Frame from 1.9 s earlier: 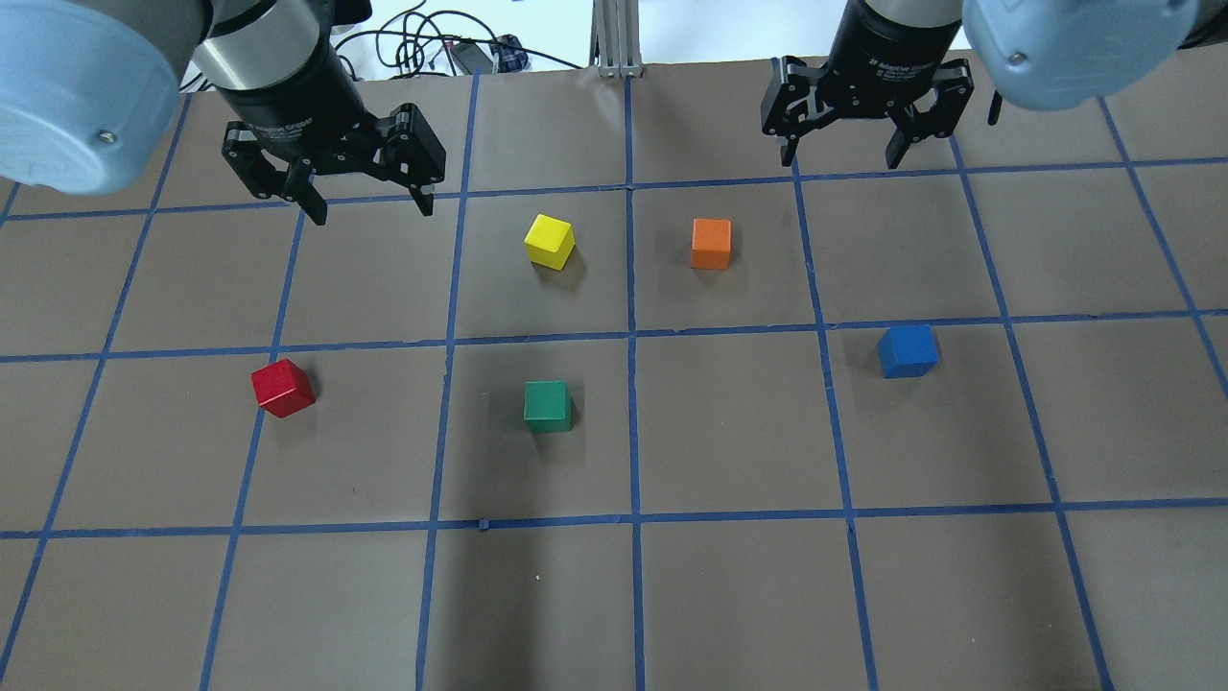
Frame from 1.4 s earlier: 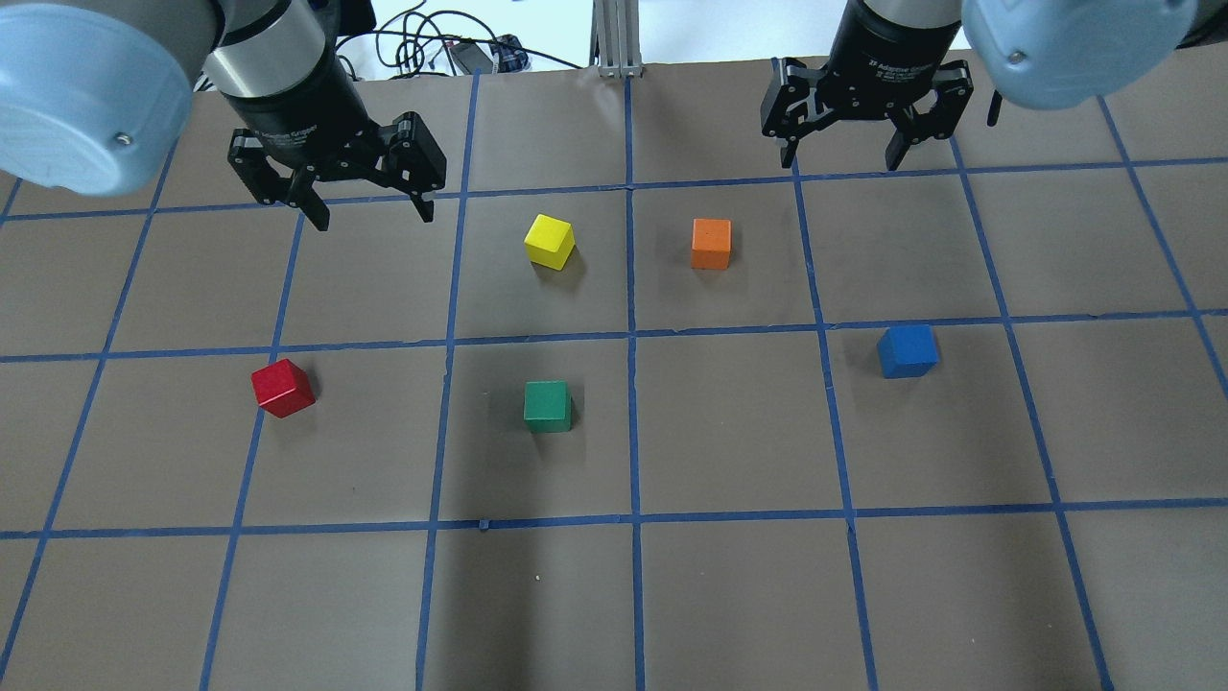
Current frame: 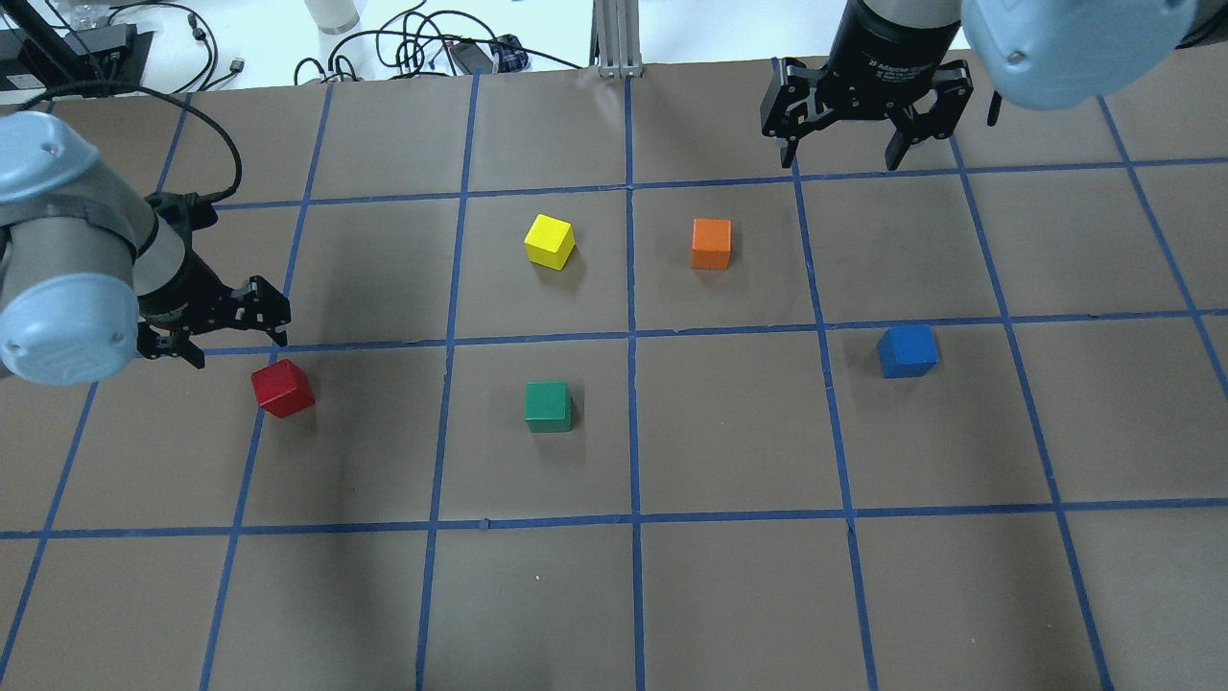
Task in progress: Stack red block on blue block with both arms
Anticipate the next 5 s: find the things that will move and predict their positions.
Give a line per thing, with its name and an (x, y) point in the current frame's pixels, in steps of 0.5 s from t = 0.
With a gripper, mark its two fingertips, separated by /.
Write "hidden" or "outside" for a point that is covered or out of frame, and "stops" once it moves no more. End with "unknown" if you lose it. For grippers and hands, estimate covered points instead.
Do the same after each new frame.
red block: (282, 388) (282, 388) (281, 384) (269, 342) (401, 257) (559, 288) (631, 326) (671, 351) (676, 359) stops
robot's left gripper: (206, 362)/(281, 342) (233, 400)/(303, 378) (248, 398)/(303, 381) (251, 350)/(292, 340) (385, 250)/(430, 248) (539, 288)/(582, 286) (620, 325)/(661, 325) (654, 360)/(695, 360) (635, 346)/(705, 347) (528, 284)/(600, 278) (396, 249)/(476, 240)
robot's right gripper: (789, 160)/(885, 163) (789, 160)/(885, 163) (789, 159)/(885, 163) (789, 160)/(885, 163) (790, 163)/(887, 166) (802, 161)/(898, 164) (808, 161)/(904, 165) (809, 162)/(906, 165) (808, 162)/(906, 165) (798, 186)/(893, 189) (740, 242)/(830, 245)

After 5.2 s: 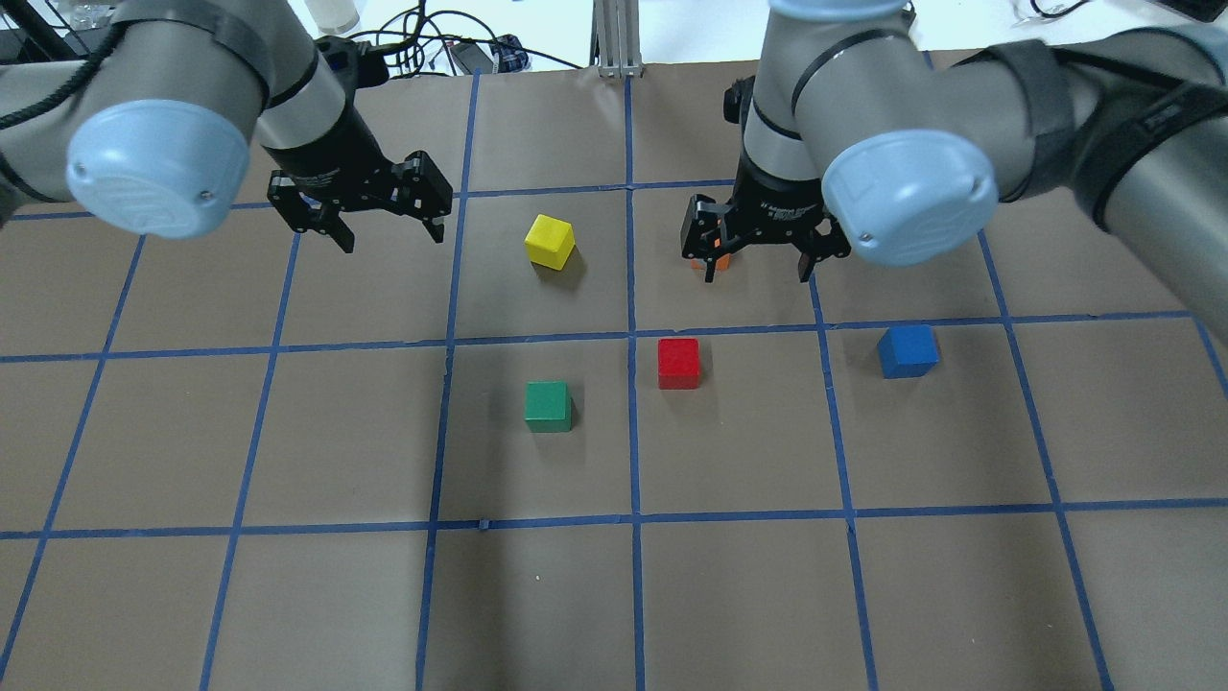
red block: (677, 363) (677, 363) (677, 363) (677, 363) (705, 349) (781, 338) (885, 328) (913, 335) (922, 334) stops
robot's left gripper: (356, 246)/(438, 236) (299, 247)/(384, 234) (299, 255)/(385, 242) stops
robot's right gripper: (713, 272)/(799, 273) (679, 344)/(752, 342) (647, 374)/(716, 367) (643, 362)/(702, 356) (666, 360)/(706, 355) (769, 318)/(812, 315) (855, 324)/(899, 319) (884, 333)/(927, 327) (893, 332)/(936, 326) stops

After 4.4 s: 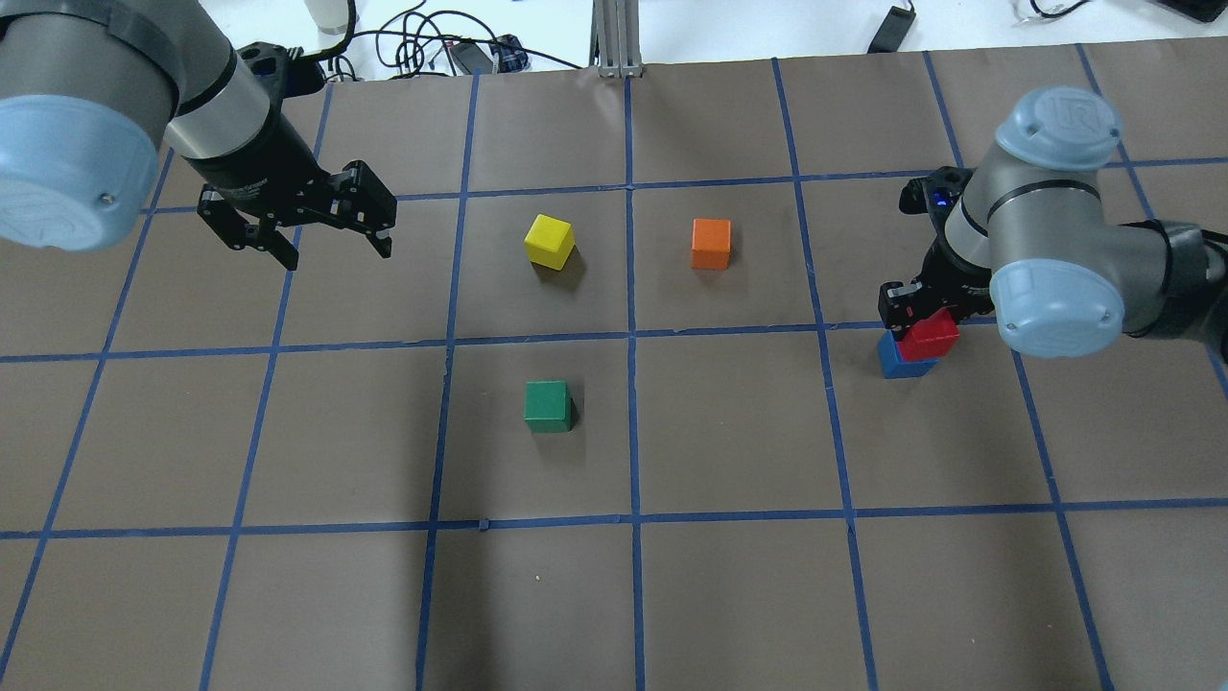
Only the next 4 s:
robot's right gripper: (897, 332)/(940, 326) (896, 335)/(938, 330) (896, 337)/(938, 332) (891, 336)/(943, 331) (893, 315)/(967, 307) (923, 224)/(1007, 216) (902, 177)/(996, 176) (888, 187)/(984, 181) (888, 186)/(985, 179)

